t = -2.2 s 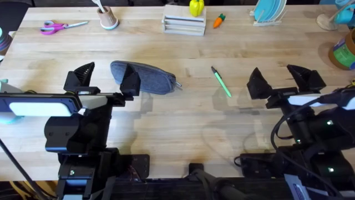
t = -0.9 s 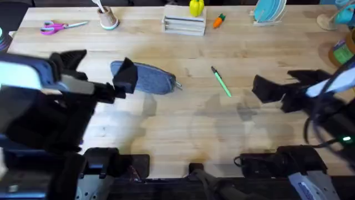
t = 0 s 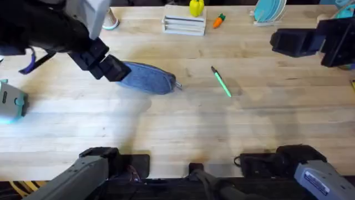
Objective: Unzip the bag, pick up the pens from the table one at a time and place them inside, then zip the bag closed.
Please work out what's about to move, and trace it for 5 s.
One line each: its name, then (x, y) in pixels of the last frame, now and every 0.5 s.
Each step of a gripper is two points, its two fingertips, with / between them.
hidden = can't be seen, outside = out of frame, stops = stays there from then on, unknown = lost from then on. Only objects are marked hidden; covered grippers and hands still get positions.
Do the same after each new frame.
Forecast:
robot's left gripper: (100, 38)/(124, 64) (112, 46)/(120, 75) (117, 56)/(120, 80) (119, 60)/(121, 82) (120, 61)/(123, 82) (121, 69)/(121, 69) stops
robot's right gripper: (275, 35)/(311, 32) (275, 35)/(310, 32) (275, 35)/(310, 32) (271, 36)/(305, 35) (267, 37)/(299, 40) (267, 37)/(298, 40) (229, 53)/(254, 53) (185, 71)/(206, 66) (169, 80)/(187, 76) (163, 80)/(179, 76) (166, 80)/(176, 78)

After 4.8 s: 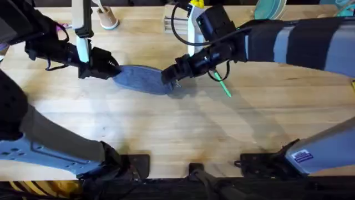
blue-gray zippered pencil bag: (144, 79) (144, 79) (144, 79) (144, 77) (143, 74) (142, 73) (140, 72) stops
robot's left gripper: (121, 69)/(121, 69) (121, 69)/(121, 69) (121, 69)/(121, 69) (122, 68)/(122, 68) (121, 68)/(121, 68) (121, 68)/(121, 68) (119, 68)/(119, 68) (119, 68)/(119, 68) (119, 68)/(119, 68) (120, 56)/(123, 79) (87, 41)/(96, 67)
robot's right gripper: (164, 81)/(178, 77) (170, 79)/(171, 79) (171, 79)/(171, 79) (169, 67)/(169, 67) (156, 58)/(156, 58) (130, 55)/(130, 55) (108, 58)/(108, 58) (109, 55)/(129, 45) (136, 30)/(156, 14) (129, 38)/(147, 17) (140, 42)/(140, 42)

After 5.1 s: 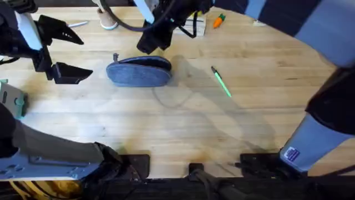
robot's right gripper: (139, 47)/(139, 47) (135, 61)/(135, 61) (132, 62)/(132, 62) (131, 78)/(132, 64) (131, 83)/(133, 61) (141, 56)/(146, 25) outside (253, 35)/(283, 11) (226, 78)/(246, 68) (213, 84)/(235, 74) (212, 89)/(233, 80)

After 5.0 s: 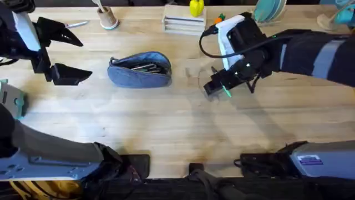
green pen with black cap: (221, 82) (222, 81) (192, 58) (146, 43) (143, 62) (146, 73) (147, 76) stops
robot's left gripper: (83, 44)/(92, 69) (83, 44)/(93, 69) (83, 44)/(93, 69) (83, 44)/(93, 69) (83, 44)/(93, 69) (84, 45)/(93, 70) (84, 45)/(93, 70) (84, 46)/(93, 71) (84, 46)/(93, 71) (86, 48)/(95, 72) (97, 56)/(102, 77)
robot's right gripper: (212, 89)/(233, 80) (222, 80)/(222, 80) (189, 49)/(189, 49) (144, 47)/(144, 47) (143, 62)/(143, 62) (147, 72)/(147, 72) (149, 85)/(148, 60) (147, 77)/(159, 57) (137, 53)/(161, 42) (124, 45)/(149, 41) (98, 47)/(125, 46)

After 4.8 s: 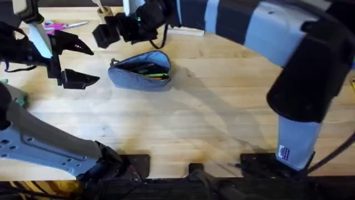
robot's left gripper: (93, 53)/(100, 75) (100, 59)/(105, 79) (100, 59)/(105, 79) (100, 59)/(105, 79) (100, 59)/(105, 79) (102, 56)/(107, 76) (115, 53)/(118, 74) (117, 63)/(117, 63) (118, 62)/(118, 62) (122, 59)/(122, 59) (118, 64)/(118, 64)
robot's right gripper: (105, 43)/(131, 40) (103, 57)/(128, 57) (91, 61)/(117, 62) (106, 64)/(110, 64) (110, 62)/(110, 62) (107, 56)/(107, 56) (107, 54)/(107, 54) (108, 52)/(109, 52) (132, 49)/(132, 49) (159, 44)/(159, 44) (198, 34)/(198, 34)

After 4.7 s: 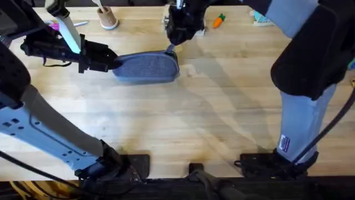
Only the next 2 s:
robot's left gripper: (121, 60)/(121, 60) (117, 65)/(117, 65) (117, 65)/(117, 65) (116, 58)/(118, 71) (113, 55)/(115, 73)
robot's right gripper: (176, 41)/(177, 41) (205, 40)/(205, 40) (205, 25)/(211, 26) (205, 5)/(236, 6) outside

